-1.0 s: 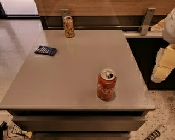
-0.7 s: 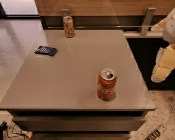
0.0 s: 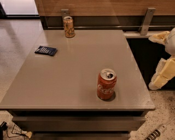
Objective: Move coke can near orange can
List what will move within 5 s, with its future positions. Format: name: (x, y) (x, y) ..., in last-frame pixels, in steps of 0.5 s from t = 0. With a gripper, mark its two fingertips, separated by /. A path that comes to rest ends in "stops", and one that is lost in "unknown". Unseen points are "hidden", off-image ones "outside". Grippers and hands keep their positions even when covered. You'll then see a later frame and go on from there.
red coke can: (107, 84) (107, 84) (107, 84) (107, 84) (107, 84) (107, 84) (107, 84) (106, 83) (106, 83) (109, 70) (112, 56)
white gripper with yellow fingers: (149, 39)/(151, 87) (140, 45)/(142, 92) (130, 51)/(132, 96) (121, 57)/(123, 100) (115, 60)/(118, 102) (110, 63)/(111, 100) (103, 69)/(103, 91) (102, 70)/(102, 89) (102, 71)/(101, 89) (105, 58)/(104, 75) (108, 44)/(107, 60)

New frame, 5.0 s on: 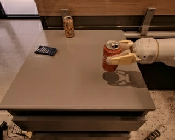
red coke can: (112, 56) (113, 39) (112, 27) (106, 23) (103, 23) (96, 24) (90, 25) (86, 27) (85, 30) stops
white gripper with yellow fingers: (108, 44)/(107, 60) (111, 29)/(108, 41) (110, 18)/(107, 28) (103, 15)/(100, 24) (101, 16)/(98, 24) (93, 17)/(90, 24) (87, 18)/(84, 25) (84, 20)/(80, 27) (83, 23)/(80, 29) stops

